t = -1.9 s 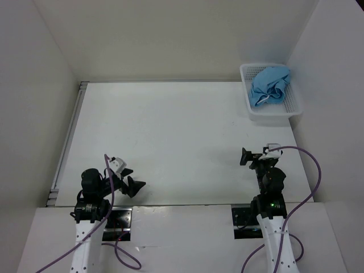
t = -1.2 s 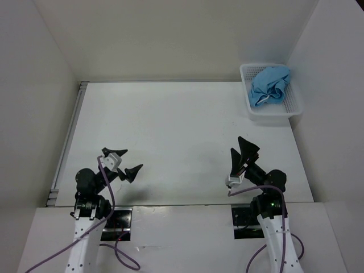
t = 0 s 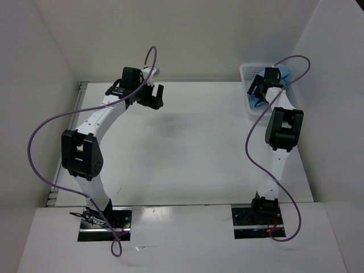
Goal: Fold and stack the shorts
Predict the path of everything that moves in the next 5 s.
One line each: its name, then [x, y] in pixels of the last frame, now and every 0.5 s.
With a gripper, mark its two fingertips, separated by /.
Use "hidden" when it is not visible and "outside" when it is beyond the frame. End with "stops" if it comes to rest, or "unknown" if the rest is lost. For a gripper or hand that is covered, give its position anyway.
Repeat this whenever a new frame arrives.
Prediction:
blue drawstring shorts: [270, 86] [270, 86] [263, 84] [231, 81] [207, 98] [191, 134] [189, 137] [189, 137] [188, 133] [184, 125] [174, 115]
robot's left gripper: [147, 99]/[162, 104] [149, 98]/[163, 104] [149, 95]/[164, 101] [131, 75]/[148, 80] [114, 78]/[133, 82] [135, 112]/[150, 117] [149, 133]/[160, 136] [154, 133]/[161, 134] [160, 134]/[160, 134] [155, 121]/[155, 121] [102, 66]/[102, 66]
robot's right gripper: [250, 94]/[263, 100] [256, 100]/[256, 100] [268, 65]/[268, 65] outside [194, 63]/[209, 61] [204, 127]/[219, 116] [193, 115]/[203, 115] [193, 102]/[204, 101] [193, 102]/[204, 102] [194, 91]/[195, 91] [194, 63]/[195, 62]

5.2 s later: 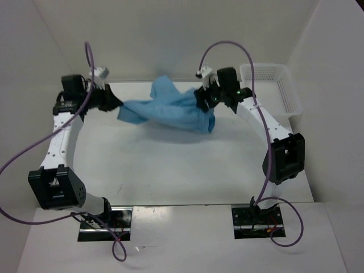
blue drawstring shorts: [169, 109] [170, 129] [170, 129] [170, 128] [169, 125] [169, 109] [176, 118] [177, 119] [177, 119] [178, 105] [179, 94]
robot's left gripper: [123, 103]/[123, 103] [126, 145]/[135, 145] [125, 145]/[131, 145] [133, 148]/[141, 149] [140, 141]/[140, 141] [139, 102]/[143, 103] [150, 143]/[156, 145] [145, 133]/[152, 135] [147, 134]/[153, 136] [148, 115]/[148, 115] [110, 77]/[110, 77]
robot's right gripper: [197, 106]/[206, 98] [206, 143]/[213, 134] [199, 131]/[202, 128] [196, 135]/[199, 131] [192, 117]/[192, 117] [196, 103]/[196, 103] [211, 134]/[211, 134] [214, 135]/[214, 135] [215, 135]/[215, 135] [213, 113]/[213, 113] [220, 89]/[220, 89]

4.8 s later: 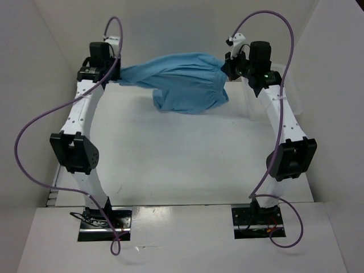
blue drawstring shorts: [180, 81] [177, 117] [175, 143] [175, 143] [176, 142] [173, 126] [175, 120] [178, 142] [179, 148] stops
robot's left gripper: [118, 74]/[118, 74] [122, 145]/[122, 145] [124, 168]/[130, 169] [121, 171]/[129, 173] [129, 176]/[130, 176] [130, 104]/[130, 104] [121, 141]/[121, 141] [117, 178]/[117, 178] [118, 181]/[118, 181] stops
robot's right gripper: [221, 69]/[221, 69] [221, 148]/[221, 148] [221, 154]/[221, 154] [223, 158]/[223, 158] [223, 156]/[223, 156] [212, 94]/[212, 94] [220, 128]/[220, 128] [224, 168]/[224, 168] [228, 173]/[226, 161] [214, 170]/[215, 162] [216, 173]/[217, 166]

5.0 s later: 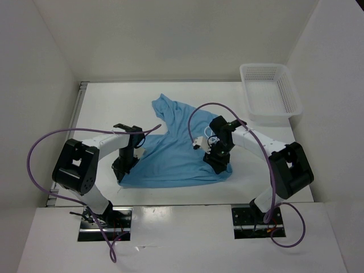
blue drawstring shorts: [179, 148] [179, 148] [179, 149] [179, 152] [178, 155] [178, 155] [178, 155] [177, 155] [177, 155] [176, 156] [172, 161]
robot's left gripper: [119, 182]/[119, 182] [120, 181]/[120, 181] [119, 181]/[119, 181] [116, 177]/[116, 177] [115, 155]/[120, 157] [128, 140]/[134, 141] [131, 145]/[131, 145] [138, 114]/[148, 116] [157, 113]/[166, 115] [165, 119]/[165, 119] [140, 135]/[143, 136]
robot's right gripper: [217, 173]/[218, 166] [223, 168]/[225, 160] [222, 177]/[222, 177] [223, 180]/[223, 180] [227, 166]/[227, 156] [219, 125]/[225, 120] [221, 119]/[229, 115] [221, 120]/[229, 117] [221, 123]/[229, 119] [222, 129]/[230, 124] [216, 138]/[222, 133]

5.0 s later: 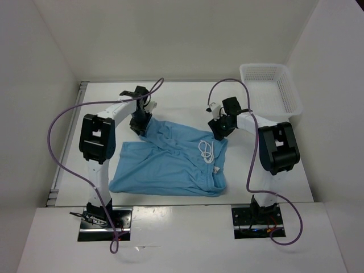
blue drawstring shorts: [172, 161] [172, 161] [172, 161] [173, 158] [175, 152] [179, 148] stops
robot's left gripper: [140, 135]/[143, 136] [137, 97]/[147, 99] [146, 117]/[154, 118] [158, 121]/[158, 121] [141, 84]/[141, 84] [136, 133]/[138, 134] [132, 120]/[139, 121] [141, 129]/[147, 130] [139, 135]/[145, 136] [138, 136]/[142, 137] [141, 133]/[141, 133]
robot's right gripper: [216, 138]/[222, 133] [216, 135]/[222, 129] [217, 137]/[223, 131] [220, 138]/[220, 138] [220, 105]/[220, 105] [220, 125]/[220, 125] [213, 138]/[213, 138] stops

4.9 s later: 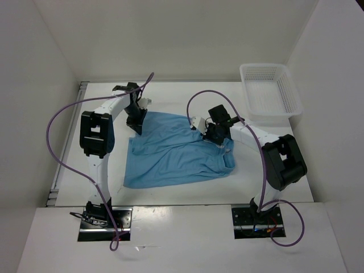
blue drawstring shorts: [178, 151] [178, 149] [179, 149] [179, 149] [179, 149] [179, 149] [179, 149] [179, 149] [179, 148] [179, 153] [177, 162]
robot's left gripper: [141, 134]/[141, 134] [134, 100]/[134, 100] [128, 94]/[129, 95] [147, 108]/[152, 109] [149, 110]/[155, 111] [145, 117]/[150, 117] [148, 117]/[151, 117] [151, 114]/[152, 114] [153, 114]/[153, 114] [127, 108]/[127, 108] [124, 158]/[124, 158]
robot's right gripper: [213, 140]/[213, 140] [214, 126]/[214, 126] [225, 117]/[225, 117] [222, 126]/[222, 126] [221, 130]/[221, 130] [221, 131]/[221, 131] [221, 131]/[221, 131] [221, 131]/[221, 131] [222, 130]/[222, 130] [225, 120]/[225, 120] [224, 150]/[224, 150]

